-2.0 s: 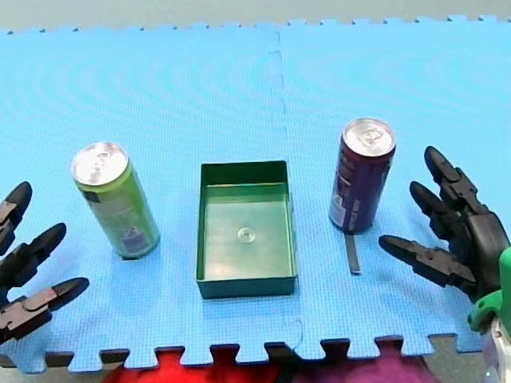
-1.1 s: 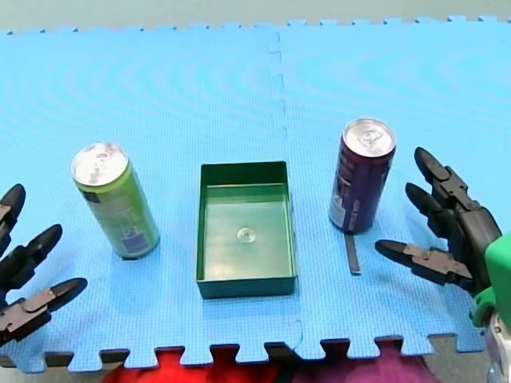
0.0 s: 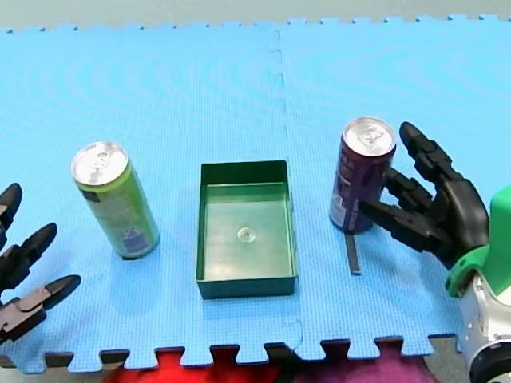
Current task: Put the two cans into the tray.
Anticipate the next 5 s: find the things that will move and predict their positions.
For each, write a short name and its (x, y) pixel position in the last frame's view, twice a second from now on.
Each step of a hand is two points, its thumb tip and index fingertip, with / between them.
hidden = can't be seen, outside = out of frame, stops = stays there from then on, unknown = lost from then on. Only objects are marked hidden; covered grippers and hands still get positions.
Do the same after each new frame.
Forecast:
purple can: (361, 175) (361, 175) (361, 175) (360, 176) (354, 175) (355, 174) (356, 174) (360, 173) (368, 171) (376, 164) (372, 141)
left robot hand: (80, 278)/(18, 184) (79, 276)/(18, 183) (79, 274)/(18, 183) (81, 273)/(19, 182) (80, 274)/(20, 183) (78, 273)/(18, 183) (76, 271)/(15, 181) (72, 270)/(13, 180) (66, 266)/(10, 177) (66, 263)/(11, 174) (70, 264)/(20, 177)
right robot hand: (359, 205)/(402, 123) (349, 199)/(390, 117) (347, 200)/(386, 117) (345, 203)/(381, 118) (342, 198)/(374, 117) (340, 200)/(374, 115) (336, 208)/(372, 114) (339, 204)/(372, 116) (346, 198)/(378, 123) (353, 192)/(387, 117) (349, 173)/(381, 93)

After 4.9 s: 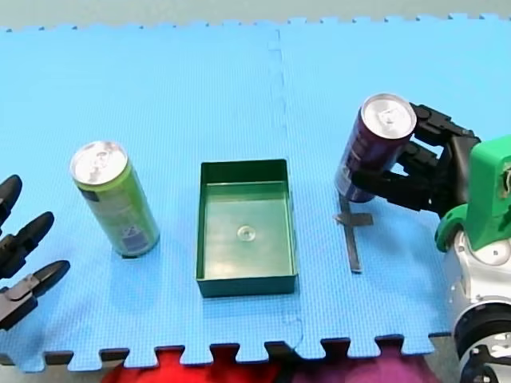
purple can: (374, 147) (365, 124) (338, 113) (297, 117) (273, 129) (248, 135) (244, 144) (248, 153) (254, 159) (260, 161) (263, 161)
left robot hand: (69, 263)/(18, 176) (74, 268)/(27, 183) (77, 269)/(31, 185) (80, 269)/(33, 187) (82, 264)/(35, 184) (82, 260)/(33, 178) (80, 263)/(31, 181) (77, 268)/(27, 184) (73, 271)/(22, 188) (71, 273)/(20, 190) (69, 275)/(18, 191)
right robot hand: (351, 177)/(386, 101) (343, 163)/(366, 72) (318, 154)/(332, 57) (280, 158)/(290, 61) (255, 162)/(275, 76) (231, 164)/(252, 82) (228, 174)/(247, 93) (232, 181)/(250, 102) (238, 186)/(255, 108) (243, 188)/(261, 110) (246, 189)/(266, 111)

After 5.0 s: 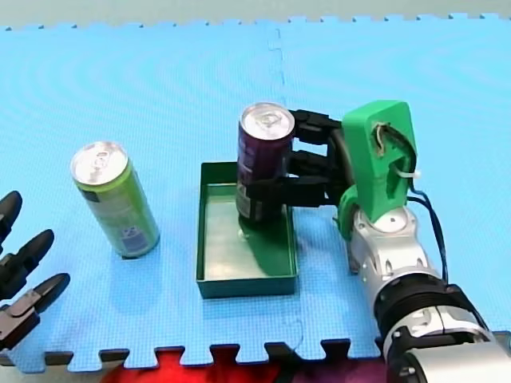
right robot hand: (246, 189)/(266, 111) (245, 196)/(267, 117) (248, 202)/(258, 120) (250, 200)/(255, 118) (253, 201)/(259, 117) (257, 202)/(266, 120) (256, 200)/(266, 120) (255, 199)/(265, 118) (259, 199)/(274, 109) (267, 198)/(286, 107) (280, 193)/(299, 102)

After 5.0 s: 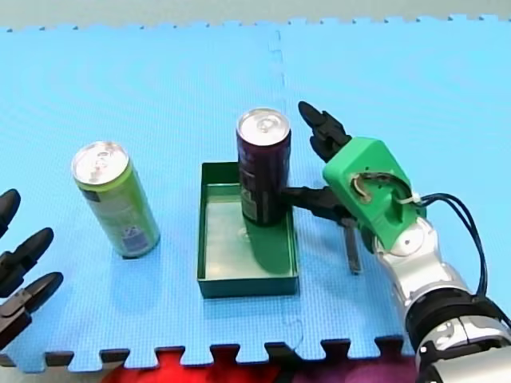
left robot hand: (62, 274)/(16, 190) (59, 272)/(14, 188) (55, 273)/(10, 187) (50, 263)/(0, 180) (73, 258)/(18, 166) (82, 258)/(33, 169) (84, 254)/(39, 169) (84, 250)/(41, 165) (94, 245)/(52, 157) (103, 242)/(67, 151) (109, 240)/(77, 148)
right robot hand: (280, 193)/(299, 102) (311, 187)/(339, 98) (337, 195)/(366, 106) (354, 207)/(386, 117) (354, 222)/(387, 136) (359, 224)/(393, 143) (363, 224)/(398, 145) (363, 222)/(400, 142) (364, 219)/(401, 139) (363, 218)/(400, 140) (363, 220)/(398, 144)

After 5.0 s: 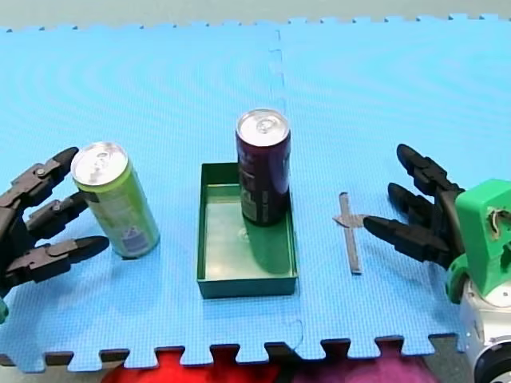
left robot hand: (109, 240)/(77, 148) (110, 243)/(84, 148) (112, 238)/(87, 144) (114, 230)/(88, 138) (118, 232)/(95, 139) (119, 238)/(99, 144) (121, 246)/(102, 149) (125, 237)/(113, 141) (129, 233)/(116, 138) (132, 231)/(119, 137) (135, 231)/(123, 136)

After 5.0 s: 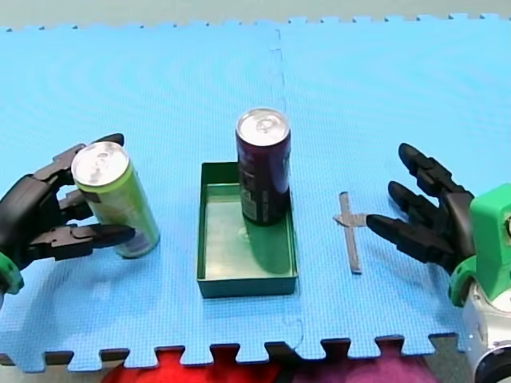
green can: (116, 200) (117, 200) (119, 191) (113, 183) (117, 182) (123, 190) (123, 191) (116, 150) (125, 134) (156, 143) (190, 159)
left robot hand: (135, 231)/(123, 136) (137, 232)/(125, 136) (142, 223)/(129, 138) (138, 217)/(121, 136) (141, 213)/(121, 132) (145, 219)/(124, 137) (145, 221)/(125, 137) (147, 187)/(111, 89) (160, 176)/(118, 67) (188, 186)/(151, 76) (219, 202)/(189, 93)
right robot hand: (366, 219)/(401, 144) (368, 217)/(402, 144) (367, 218)/(402, 145) (369, 219)/(404, 146) (367, 223)/(402, 148) (364, 225)/(399, 150) (363, 227)/(397, 151) (363, 231)/(394, 155) stops

